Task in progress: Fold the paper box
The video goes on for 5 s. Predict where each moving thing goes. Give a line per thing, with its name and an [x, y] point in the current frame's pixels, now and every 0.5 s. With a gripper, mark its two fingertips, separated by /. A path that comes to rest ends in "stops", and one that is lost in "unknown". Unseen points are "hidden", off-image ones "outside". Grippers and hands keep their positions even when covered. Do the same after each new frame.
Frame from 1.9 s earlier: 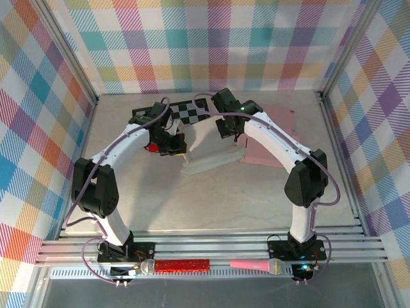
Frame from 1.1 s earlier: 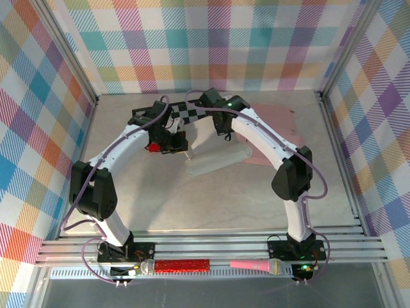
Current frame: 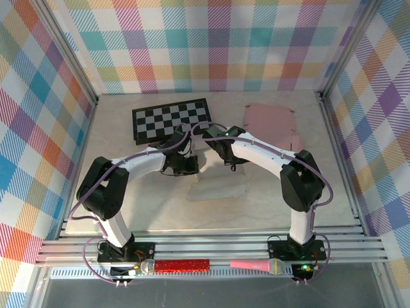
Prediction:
white cardboard box: [217, 172] [216, 170] [215, 167] [215, 167] [215, 167] [216, 169] [215, 168] [215, 167] [220, 168] [233, 167] [222, 170]
robot's left gripper: [196, 171]/[196, 171] [195, 164]/[197, 164] [196, 163]/[196, 163] [192, 165]/[195, 164] [193, 164]/[193, 164] [185, 165]/[194, 165] [186, 161]/[196, 161] [190, 162]/[195, 162] [175, 145]/[187, 141] [162, 171]/[171, 166] [180, 184]/[188, 180]
robot's right gripper: [243, 156]/[243, 156] [244, 161]/[244, 161] [243, 160]/[243, 160] [243, 161]/[243, 161] [241, 162]/[241, 162] [241, 163]/[241, 163] [241, 163]/[241, 163] [240, 162]/[240, 162] [246, 167]/[246, 167] [250, 190]/[250, 190] [226, 200]/[227, 202]

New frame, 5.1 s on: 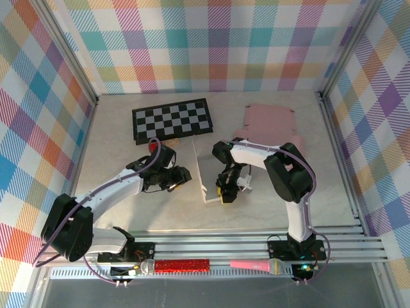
white cardboard box: [220, 171] [217, 171] [213, 171] [212, 169] [209, 165] stops
robot's left gripper: [181, 184]/[189, 180] [186, 176]/[194, 171] [187, 174]/[195, 170] [177, 171]/[187, 166] [154, 172]/[166, 169] [155, 179]/[166, 176] [156, 173]/[169, 171] [167, 159]/[178, 161] [171, 155]/[181, 157] [177, 154]/[181, 155] [179, 152]/[180, 152]
robot's right gripper: [222, 198]/[225, 203] [215, 163]/[226, 172] [190, 154]/[199, 156] [194, 153]/[194, 153] [214, 137]/[214, 137] [214, 138]/[215, 143] [219, 111]/[231, 120] [237, 155]/[248, 147] [232, 145]/[240, 137] [233, 143]/[237, 139] [233, 143]/[235, 141]

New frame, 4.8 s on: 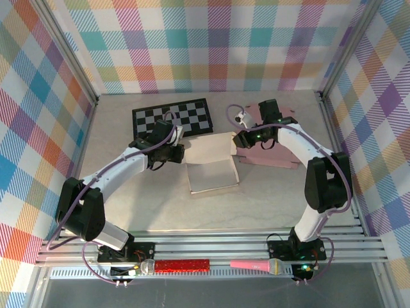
white cardboard box: [210, 164] [209, 162] [206, 160] [203, 158] [199, 157] [197, 157] [197, 158] [194, 164] [191, 161] [194, 159] [195, 160]
robot's left gripper: [178, 152]/[180, 153] [179, 151]/[180, 151] [178, 147]/[179, 147] [175, 140]/[175, 140] [175, 143]/[175, 143] [174, 140]/[174, 140] [173, 145]/[173, 145] [176, 159]/[176, 159] [175, 167]/[177, 166] [145, 151]/[161, 148] [156, 144]/[168, 146]
robot's right gripper: [233, 142]/[235, 139] [231, 141]/[233, 140] [229, 138]/[229, 138] [222, 133]/[222, 133] [221, 140]/[221, 140] [220, 140]/[220, 140] [217, 141]/[217, 141] [217, 151]/[217, 151] [214, 155]/[214, 155] [215, 149]/[216, 149] [221, 144]/[221, 144]

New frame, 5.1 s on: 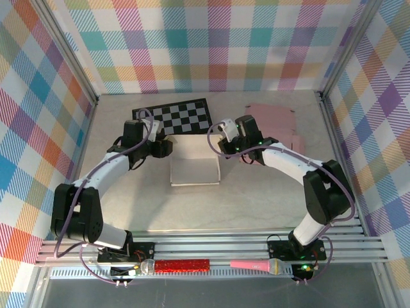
white cardboard box: [195, 161] [192, 160] [193, 155] [201, 152] [204, 148] [206, 155] [208, 160] [210, 157] [212, 154] stops
robot's left gripper: [158, 143]/[170, 145] [164, 144]/[168, 145] [170, 144]/[170, 144] [178, 138]/[178, 138] [181, 138]/[181, 138] [183, 144]/[183, 144] [184, 150]/[184, 150] [186, 155]/[186, 155] [188, 161]/[188, 161] [185, 157]/[192, 158] [173, 129]/[181, 132]
robot's right gripper: [219, 144]/[219, 144] [218, 144]/[218, 144] [218, 142]/[218, 142] [223, 131]/[223, 131] [225, 135]/[225, 135] [228, 141]/[228, 141] [230, 145]/[230, 145] [226, 151]/[233, 149] [226, 160]/[246, 162] [248, 126]/[265, 136] [256, 115]/[270, 127]

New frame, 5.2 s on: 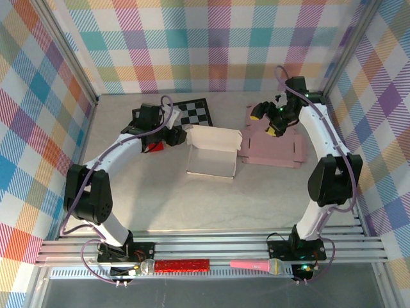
robot's left gripper: [178, 131]/[185, 135] [182, 133]/[188, 137] [187, 129]/[188, 130] [188, 131]/[188, 131] [188, 131]/[188, 131] [189, 131]/[189, 131] [191, 130]/[191, 130] [191, 132]/[191, 132] stops
robot's right gripper: [253, 118]/[266, 130] [248, 125]/[259, 136] [247, 126]/[256, 137] [241, 126]/[249, 136] [241, 116]/[250, 126] [236, 109]/[245, 119] [228, 125]/[235, 134] [228, 132]/[235, 140] [228, 137]/[236, 147] [231, 141]/[238, 153] [234, 139]/[240, 150]

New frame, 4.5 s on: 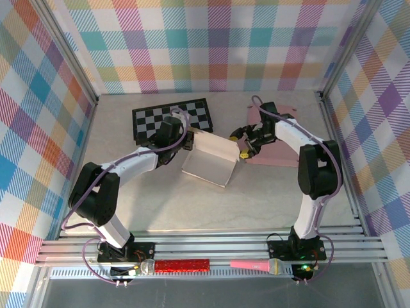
white cardboard box: [211, 158] [212, 156] [212, 154] [212, 153] [211, 153] [211, 154] [213, 156] [213, 158] [214, 161] [216, 163] [216, 167]
robot's left gripper: [192, 134]/[192, 134] [192, 134]/[192, 134] [191, 134]/[191, 134] [190, 134]/[190, 134] [189, 136]/[189, 136] [190, 140]/[190, 140] [192, 158]/[194, 158] [189, 166]/[197, 165] [175, 166]/[191, 160] [179, 148]/[193, 146] [184, 158]/[195, 157]
robot's right gripper: [231, 142]/[238, 153] [234, 139]/[240, 150] [233, 139]/[238, 150] [230, 141]/[233, 149] [229, 140]/[231, 146] [229, 141]/[232, 147] [230, 150]/[234, 155] [231, 160]/[236, 164] [232, 164]/[236, 168] [232, 165]/[238, 168] [231, 166]/[239, 170]

